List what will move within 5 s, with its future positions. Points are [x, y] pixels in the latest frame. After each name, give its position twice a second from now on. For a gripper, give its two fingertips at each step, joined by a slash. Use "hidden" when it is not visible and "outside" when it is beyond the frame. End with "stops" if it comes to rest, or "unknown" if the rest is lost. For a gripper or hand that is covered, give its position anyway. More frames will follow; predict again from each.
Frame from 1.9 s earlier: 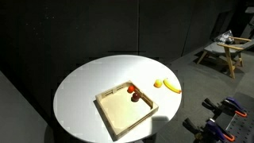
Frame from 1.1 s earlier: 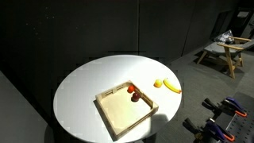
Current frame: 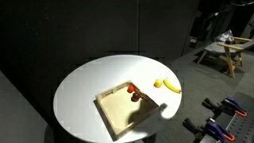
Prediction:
gripper: [202, 42]/[193, 49] [187, 54]/[177, 60] [175, 65]/[166, 71] [169, 73]/[159, 79] [162, 77]/[153, 84] [160, 78]/[150, 85] [160, 78]/[150, 85] [156, 78]/[147, 85] [152, 80]/[142, 86] [147, 82]/[137, 88] [143, 83]/[132, 89]

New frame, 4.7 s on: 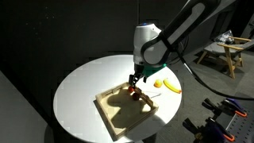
gripper: [145, 82]/[135, 88] [142, 85]/[131, 91] [137, 87]/[127, 94] [134, 86]/[126, 94] [135, 87]/[131, 96] [133, 87]/[132, 96] [132, 85]/[132, 94] [131, 83]/[132, 93] [132, 84]/[132, 93] [130, 84]/[131, 93] [130, 85]/[132, 95]

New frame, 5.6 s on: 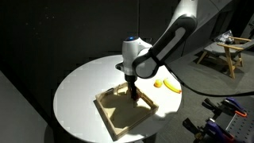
dark red plum: [136, 97] [136, 97] [136, 97] [136, 97] [136, 97] [136, 97] [136, 97] [136, 96] [136, 96] [134, 95] [133, 91]
gripper: [130, 87]/[133, 97] [130, 88]/[133, 98] [131, 89]/[134, 98] [132, 89]/[135, 98] [133, 90]/[136, 99] [133, 90]/[136, 100] [134, 91]/[136, 100] [134, 93]/[136, 99] [134, 92]/[135, 98] [132, 91]/[134, 97] [131, 87]/[133, 93]

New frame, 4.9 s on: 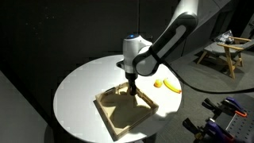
dark red plum: [133, 92] [134, 86] [138, 82] [146, 81] [154, 80] [158, 80] [160, 80] [161, 80] [162, 75] [162, 70] [162, 71]
gripper: [131, 88]/[133, 94] [132, 82]/[132, 88] [138, 78]/[136, 83] [147, 77]/[145, 82] [155, 76]/[152, 81] [161, 75]/[156, 80] [162, 76]/[157, 80] [162, 76]/[157, 81] [163, 71]/[158, 75] [165, 65]/[159, 68] [165, 68]/[159, 70]

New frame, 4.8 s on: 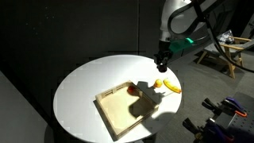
dark red plum: [162, 69] [162, 74] [160, 79] [158, 82] [156, 85] [155, 86] [155, 87] [155, 89] [151, 84] [144, 77] [134, 75]
gripper: [165, 66]/[159, 68] [165, 71]/[159, 74] [163, 77]/[157, 79] [160, 80]/[154, 82] [158, 82]/[152, 85] [157, 83]/[151, 86] [157, 84]/[152, 87] [158, 85]/[153, 88] [160, 83]/[151, 88] [159, 82]/[151, 86] [158, 78]/[150, 83]

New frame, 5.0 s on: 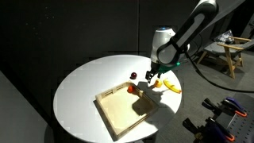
dark red plum: [134, 75] [124, 77] [114, 78] [106, 79] [98, 80] [91, 80] [84, 81] [84, 81] [87, 81] stops
gripper: [158, 78]/[150, 83] [162, 72]/[153, 77] [170, 69]/[159, 72] [178, 68]/[166, 71] [183, 67]/[170, 70] [183, 67]/[170, 70] [183, 67]/[171, 71] [183, 68]/[170, 70] [183, 69]/[170, 71] [183, 72]/[171, 74] [184, 72]/[172, 75]

